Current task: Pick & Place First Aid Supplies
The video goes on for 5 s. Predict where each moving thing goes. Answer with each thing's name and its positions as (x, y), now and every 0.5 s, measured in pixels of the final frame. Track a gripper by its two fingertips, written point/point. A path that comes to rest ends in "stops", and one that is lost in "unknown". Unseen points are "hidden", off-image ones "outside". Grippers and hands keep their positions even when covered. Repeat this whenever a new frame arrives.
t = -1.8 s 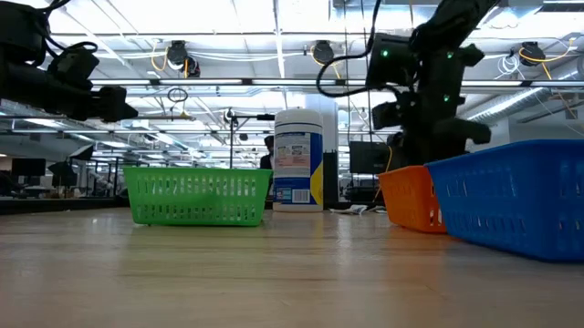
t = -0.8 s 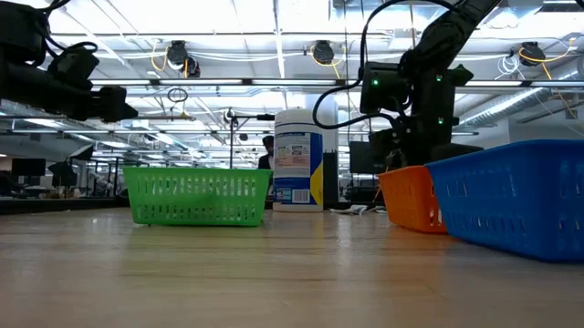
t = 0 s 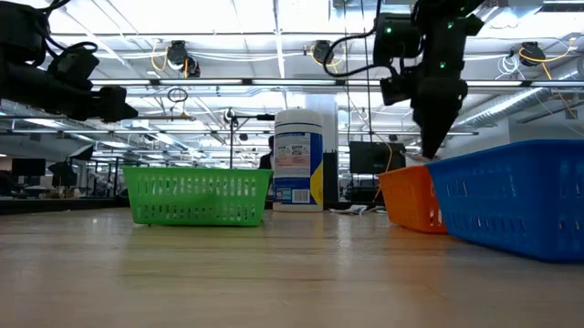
small tan adhesive bandage: (421, 158) (452, 122) hidden hidden hidden hidden hidden hidden hidden hidden hidden
robot's right gripper: (428, 157)/(428, 157) (458, 124)/(458, 124) (470, 134)/(470, 134) (473, 173)/(472, 172) (469, 159)/(464, 161) (425, 145)/(439, 151) (381, 151)/(399, 156) (376, 153)/(394, 158) (361, 156)/(379, 159) (358, 174)/(376, 177) (354, 189)/(373, 194)

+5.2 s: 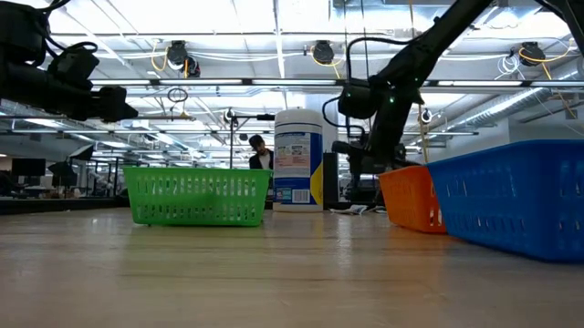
white and blue printed packet: (357, 210) (356, 209) (351, 208) (363, 188) (375, 169) (387, 149) (485, 108) (568, 164) (571, 208) (571, 226) (571, 228)
robot's right gripper: (356, 193)/(375, 198) (352, 206)/(371, 212) (364, 207)/(365, 207) (381, 169)/(381, 169) (385, 152)/(385, 152) (396, 134)/(396, 134) (489, 91)/(489, 91) (557, 121)/(557, 121) (564, 152)/(562, 154) (549, 96)/(526, 120) (496, 64)/(483, 95)

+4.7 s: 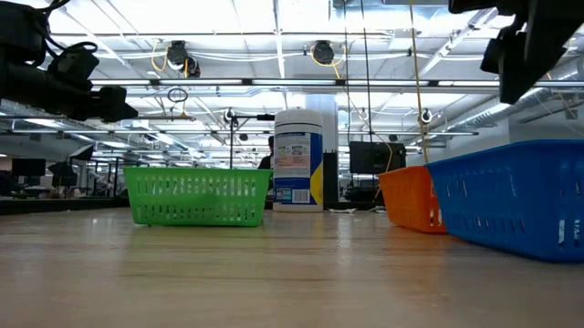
robot's right gripper: (529, 66)/(508, 98) (433, 90)/(436, 110) (364, 116)/(380, 127) (356, 133)/(372, 141) (357, 173)/(374, 181) (348, 187)/(365, 197) (350, 187)/(367, 196) (354, 180)/(371, 186) (356, 196)/(374, 201) (343, 202)/(361, 207) (345, 200)/(357, 203)

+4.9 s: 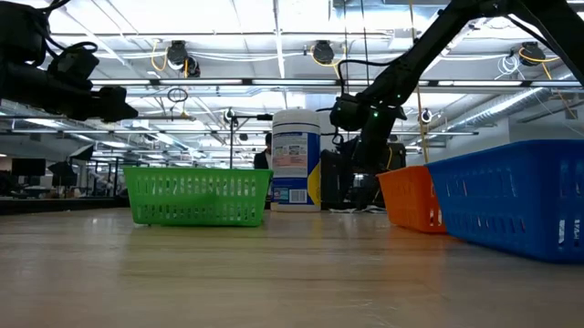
thin white packet: (342, 210) (342, 210) (343, 210) (344, 201) (356, 169) (395, 140) (465, 98) (513, 70) hidden hidden hidden
robot's right gripper: (344, 200)/(358, 203) (345, 207)/(356, 208) (355, 211)/(356, 211) (353, 193)/(353, 193) (362, 161)/(362, 161) (394, 136)/(394, 136) (467, 94)/(467, 94) (550, 86)/(550, 86) outside (569, 133)/(572, 141) (474, 87)/(479, 106)

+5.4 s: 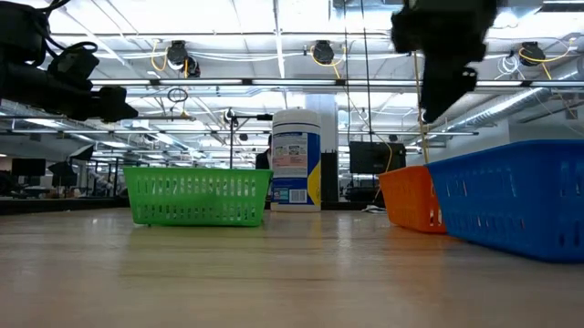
tan adhesive bandage: hidden hidden hidden hidden hidden hidden hidden hidden (409, 160) (435, 124) (461, 87)
robot's right gripper: (422, 107)/(427, 119) (385, 129)/(401, 134) (392, 145)/(409, 148) (385, 166)/(402, 167) (385, 184)/(403, 185) (389, 201)/(407, 201) (397, 206)/(400, 206) (401, 188)/(401, 188) (410, 159)/(410, 159) (408, 132)/(408, 132) (441, 96)/(441, 96)

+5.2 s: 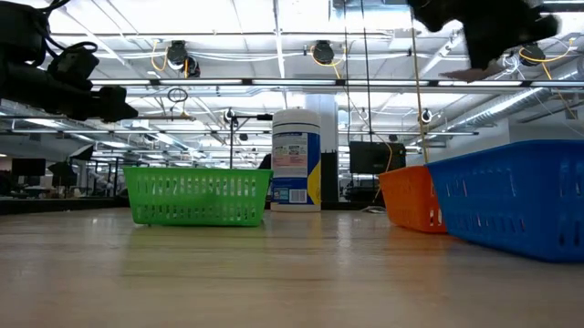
robot's right gripper: (478, 79)/(478, 79) (543, 101)/(543, 101) outside (563, 165)/(572, 170) (509, 105)/(525, 133) (427, 125)/(440, 142) (391, 148)/(396, 153) (404, 157)/(412, 158) (417, 185)/(430, 185) (427, 210)/(438, 208) (428, 205)/(429, 205)

